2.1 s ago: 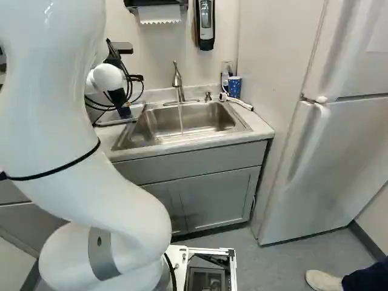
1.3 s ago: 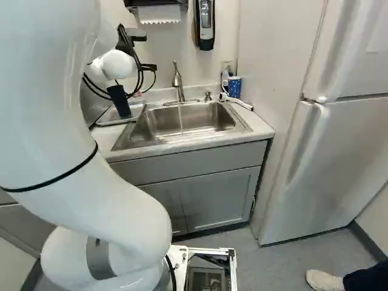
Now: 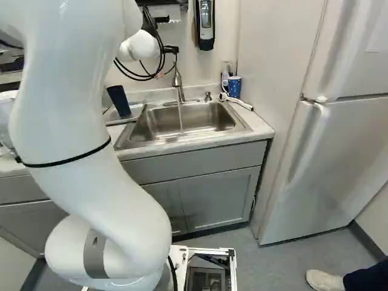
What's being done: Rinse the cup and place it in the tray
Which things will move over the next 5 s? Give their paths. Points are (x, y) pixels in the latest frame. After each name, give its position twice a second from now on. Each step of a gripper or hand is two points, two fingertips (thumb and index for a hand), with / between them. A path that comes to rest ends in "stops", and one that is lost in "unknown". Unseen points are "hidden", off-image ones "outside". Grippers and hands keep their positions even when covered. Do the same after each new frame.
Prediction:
black robot gripper: (149, 51)/(175, 52) (151, 51)/(177, 52) (151, 53)/(176, 54) (151, 55)/(176, 57) (150, 57)/(175, 58) (149, 59)/(175, 60) (148, 61)/(174, 63) (147, 63)/(174, 64) (149, 64)/(176, 65) (151, 64)/(179, 65) (153, 65)/(182, 65)

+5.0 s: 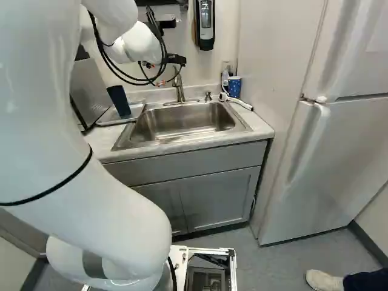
metal faucet lever: (176, 70) (176, 70) (176, 70) (176, 70) (176, 70) (176, 70) (177, 69) (179, 69) (182, 67) (185, 65) (187, 65)
black robot gripper: (153, 65)/(182, 65) (156, 68)/(186, 69) (159, 84)/(189, 83) (161, 97)/(191, 95) stops

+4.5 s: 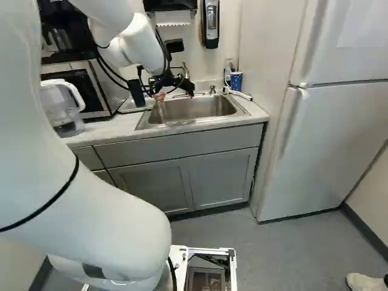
black robot gripper: (162, 100)/(192, 98) (162, 100)/(192, 98) (162, 100)/(192, 98) (162, 100)/(192, 98) (162, 100)/(192, 98) (162, 102)/(192, 99) (161, 104)/(191, 102) (159, 107)/(190, 107) (158, 113)/(189, 113) (157, 119)/(189, 120) (156, 126)/(189, 127)
human hand: outside outside outside outside (385, 162)/(386, 171) (385, 161)/(386, 170) (384, 160)/(386, 169) (382, 161)/(385, 170) (381, 161)/(380, 172) (379, 161)/(376, 173) (383, 159)/(383, 169)

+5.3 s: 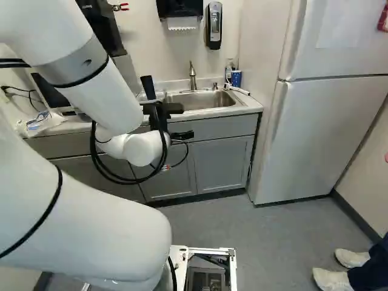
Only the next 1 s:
black robot gripper: (156, 131)/(189, 130) (156, 136)/(190, 135) (157, 139)/(191, 137)
human hand: (386, 156)/(387, 161) (381, 159)/(383, 171) (373, 156)/(369, 167)

